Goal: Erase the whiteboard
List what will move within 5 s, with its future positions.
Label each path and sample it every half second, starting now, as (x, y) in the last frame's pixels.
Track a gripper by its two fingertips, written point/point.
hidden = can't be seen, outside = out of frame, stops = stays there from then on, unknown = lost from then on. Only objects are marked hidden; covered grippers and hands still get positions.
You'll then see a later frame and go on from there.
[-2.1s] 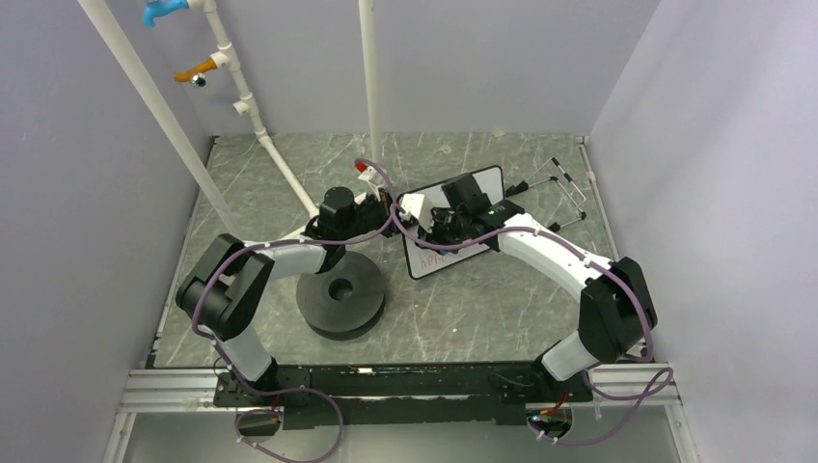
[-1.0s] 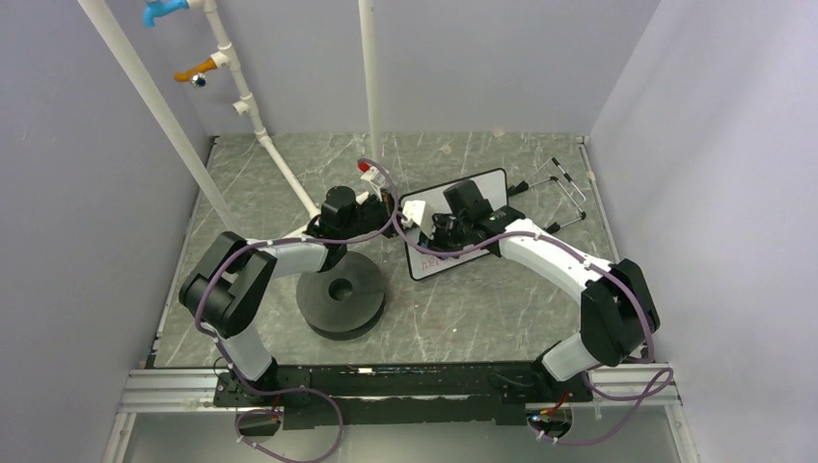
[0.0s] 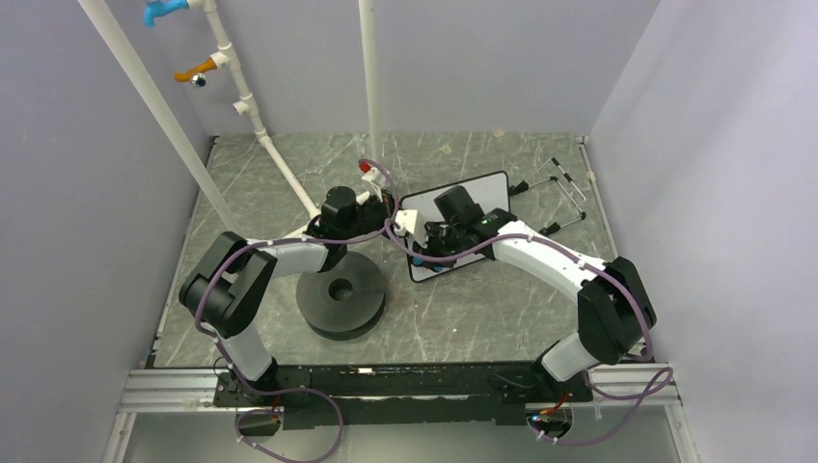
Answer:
blue eraser: (428, 261) (438, 244) (432, 248) (430, 251) (443, 245) (445, 248) (453, 241) (466, 242) (458, 243) (462, 245) (449, 258)
robot's right gripper: (426, 261)/(427, 259) (438, 245)/(439, 243) (432, 248)/(433, 246) (424, 256)/(425, 253) (454, 233)/(456, 231) (443, 249)/(443, 247) (454, 240)/(455, 237) (462, 243)/(463, 241) (443, 257)/(444, 255) (460, 242)/(461, 240) (456, 253)/(457, 250)

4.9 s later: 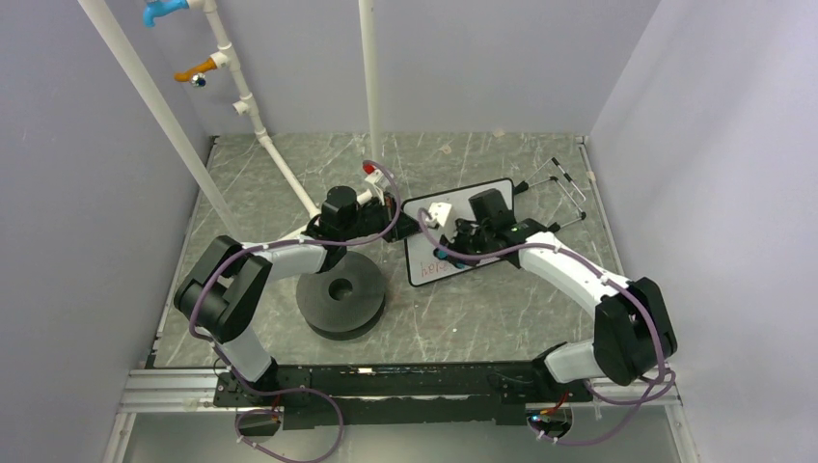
blue eraser: (450, 257) (446, 266) (457, 256) (469, 243) (468, 240) (470, 238) (467, 236) (474, 234) (486, 223) (462, 217) (482, 203)
robot's right gripper: (450, 256)/(451, 254) (445, 266)/(446, 264) (457, 254)/(458, 252) (465, 246)/(466, 244) (449, 252)/(450, 250) (466, 239)/(467, 237) (472, 231)/(474, 230) (462, 240)/(463, 238) (492, 220)/(493, 219) (446, 219)/(447, 218) (485, 203)/(487, 202)

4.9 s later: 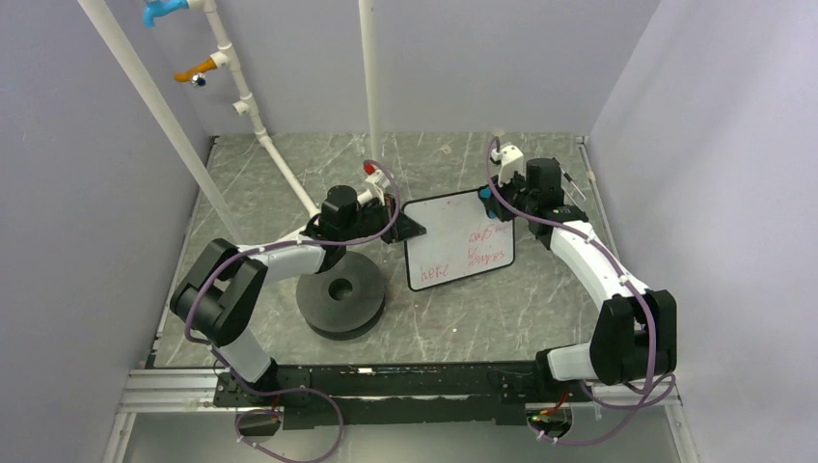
blue eraser: (489, 202) (427, 212) (484, 241) (479, 238) (472, 250) (481, 236) (471, 246) (482, 233) (471, 248) (473, 245) (484, 234)
robot's right gripper: (486, 202)/(488, 201) (424, 214)/(425, 212) (483, 239)/(484, 237) (478, 239)/(479, 237) (475, 238)/(476, 236) (479, 238)/(480, 236) (465, 253)/(466, 250) (482, 231)/(483, 229) (476, 241)/(478, 239) (467, 250)/(468, 248) (485, 230)/(487, 228)

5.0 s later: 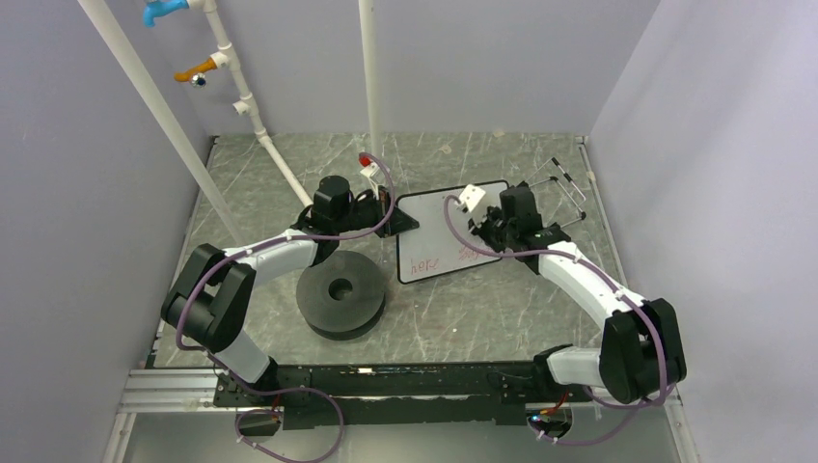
blue eraser: (484, 233) (488, 229) (491, 225) (479, 232) (486, 227) (489, 233) (492, 237) (491, 240) (478, 249) (493, 241) (500, 232)
robot's right gripper: (482, 233)/(483, 232) (487, 225)/(489, 223) (473, 238)/(475, 236) (478, 230)/(480, 229) (492, 217)/(494, 216) (479, 240)/(480, 238) (473, 257)/(474, 255) (488, 240)/(489, 238) (488, 242)/(490, 240) (473, 252)/(474, 250) (497, 234)/(498, 233)

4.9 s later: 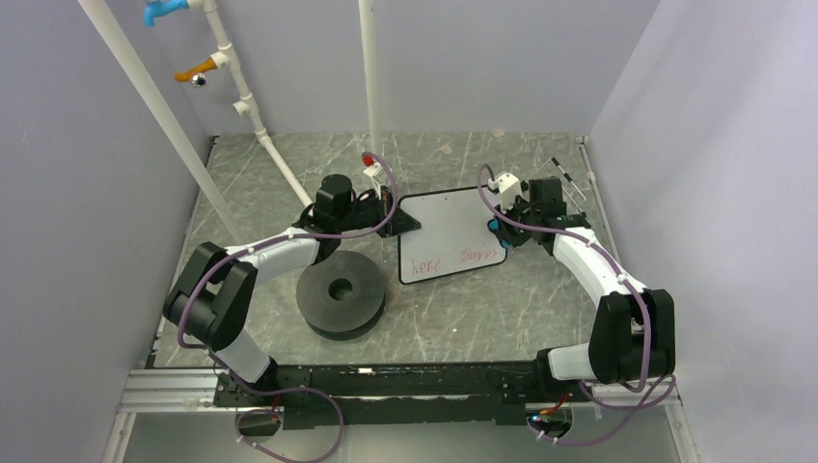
blue eraser: (501, 233) (496, 228) (476, 238) (500, 223) (482, 231) (477, 234) (499, 223) (498, 226) (498, 224) (486, 233) (485, 239)
robot's right gripper: (499, 233)/(501, 232) (492, 231)/(493, 229) (477, 238)/(478, 236) (502, 223)/(504, 222) (493, 226)/(495, 225) (477, 234)/(479, 232) (497, 224)/(499, 223) (481, 236)/(482, 235) (478, 234)/(479, 232) (497, 227)/(498, 225) (482, 243)/(484, 242)

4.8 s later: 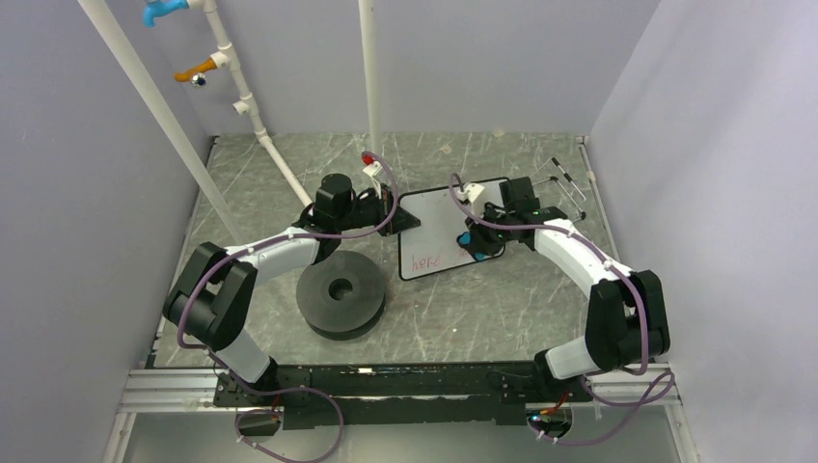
blue eraser: (472, 246) (502, 232) (487, 238) (473, 250) (478, 249) (492, 243) (499, 232) (496, 221) (495, 228) (497, 221) (490, 222)
robot's right gripper: (471, 247)/(473, 245) (500, 233)/(502, 232) (484, 240)/(486, 239) (477, 248)/(478, 247) (496, 240)/(498, 239) (468, 256)/(470, 254) (499, 241)/(501, 240) (498, 214)/(500, 213) (492, 230)/(494, 229) (489, 228)/(491, 227) (503, 214)/(505, 213)

